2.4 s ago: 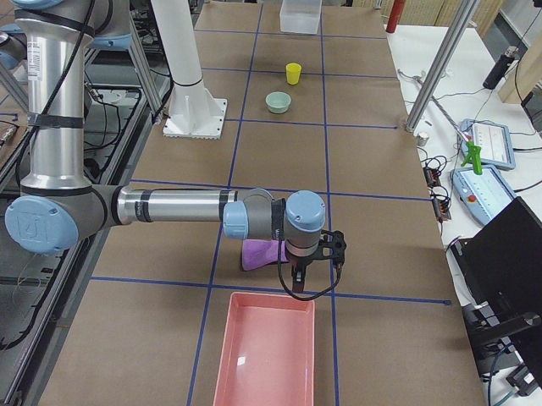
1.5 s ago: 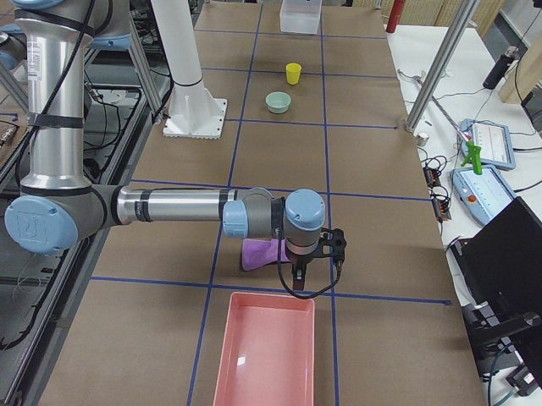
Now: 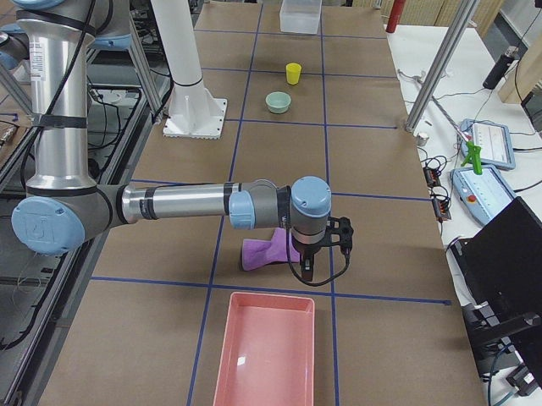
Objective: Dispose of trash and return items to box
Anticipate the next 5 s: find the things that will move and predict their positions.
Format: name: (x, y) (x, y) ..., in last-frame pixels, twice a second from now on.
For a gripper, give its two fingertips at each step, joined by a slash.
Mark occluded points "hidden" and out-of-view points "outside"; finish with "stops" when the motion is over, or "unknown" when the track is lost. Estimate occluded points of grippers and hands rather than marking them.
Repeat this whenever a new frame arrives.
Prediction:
yellow cup: (293, 74) (293, 74) (293, 74) (293, 74) (293, 74) (293, 74) (294, 75) (299, 68) (306, 54) (314, 41) hidden
robot's left gripper: outside/(312, 5) (319, 0)/(321, 7) (315, 22)/(318, 28) (305, 44)/(308, 50) (294, 57)/(298, 63) (289, 66)/(292, 72) (291, 72)/(292, 75) (293, 73)/(293, 73) (297, 64)/(297, 64) (311, 43)/(311, 43) (324, 12)/(324, 12)
robot's right gripper: (305, 248)/(306, 277) (304, 248)/(304, 278) (303, 248)/(303, 278) (302, 245)/(302, 274) (302, 242)/(302, 271) (301, 241)/(301, 271) (301, 242)/(301, 271) (301, 240)/(301, 269) (296, 233)/(299, 260) (284, 228)/(291, 252) (274, 237)/(282, 260)

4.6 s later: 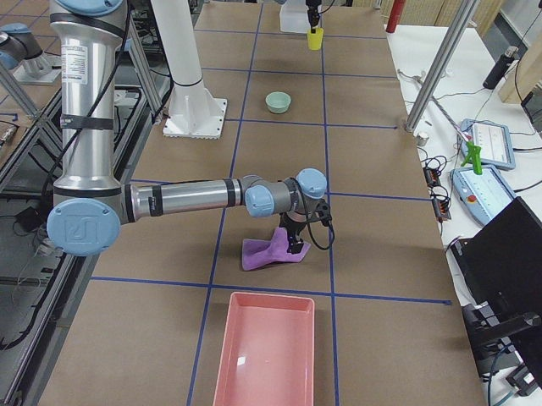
yellow cup: (315, 38) hidden hidden hidden hidden (317, 1) (310, 5) (305, 11) (303, 14) stops
purple cloth: (273, 250) (273, 251) (273, 251) (275, 248) (281, 238) (288, 228) (296, 221) (302, 227) (309, 236) (308, 261) (294, 302)
robot's left gripper: (313, 37)/(313, 37) (327, 8)/(327, 8) outside outside outside outside (308, 3)/(308, 4) (302, 11)/(302, 11) (303, 12)/(303, 14) (314, 1)/(312, 7) outside
robot's right gripper: (282, 230)/(289, 253) (271, 240)/(280, 262) (265, 250)/(270, 267) (267, 256)/(267, 257) (277, 239)/(277, 240) (285, 216)/(285, 217) (291, 210)/(291, 211) (294, 215)/(294, 216) (298, 222)/(298, 223) (305, 243)/(305, 244) (299, 286)/(299, 288)

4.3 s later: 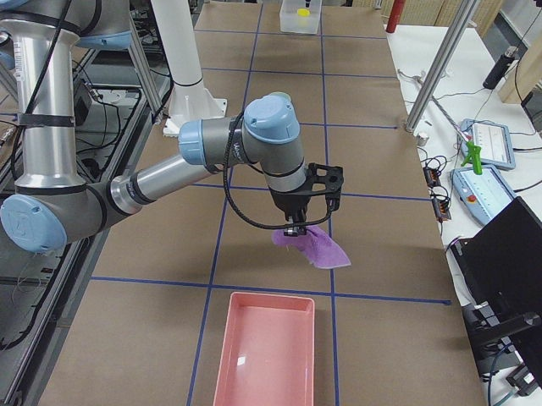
pale green bowl: (278, 102) (278, 102) (278, 102) (278, 102) (278, 102) (278, 102) (278, 102) (278, 102) (278, 102) (276, 104) (284, 90)
purple cloth: (313, 246) (299, 288) (285, 329) (273, 359) (270, 361) (266, 364) stops
robot's left gripper: (309, 7)/(307, 12) outside outside outside (328, 4)/(334, 9) (312, 37)/(319, 43) (292, 68)/(297, 77) (280, 87)/(284, 96) (272, 93)/(275, 102) (272, 101)/(273, 104) (276, 96)/(276, 96)
robot's right gripper: (303, 234)/(303, 235) (304, 264)/(304, 266) (289, 327)/(289, 329) (264, 352)/(264, 354) (268, 339)/(260, 367) (289, 299)/(283, 337) (298, 277)/(294, 314) (300, 264)/(296, 300) (297, 262)/(293, 298) (294, 260)/(290, 295) (294, 259)/(290, 295)

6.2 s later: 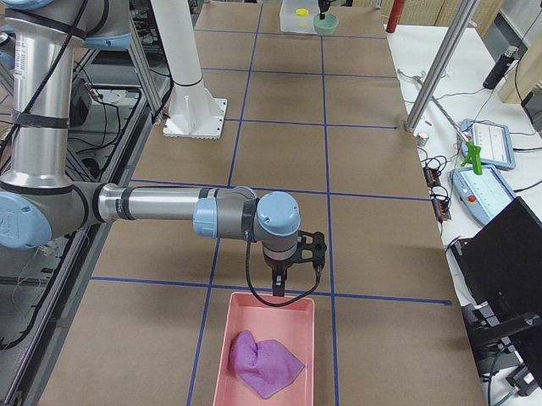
pale green bowl: (325, 24) hidden hidden hidden hidden hidden (301, 9) stops
robot's left gripper: (322, 22)/(322, 22) outside outside outside outside outside outside outside outside outside/(318, 5) (312, 2)/(312, 8)

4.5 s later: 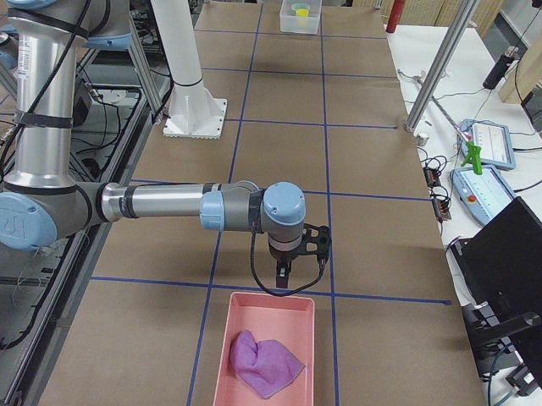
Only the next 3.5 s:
robot's left gripper: outside/(319, 3) (312, 2)/(312, 9) (309, 0)/(307, 7) stops

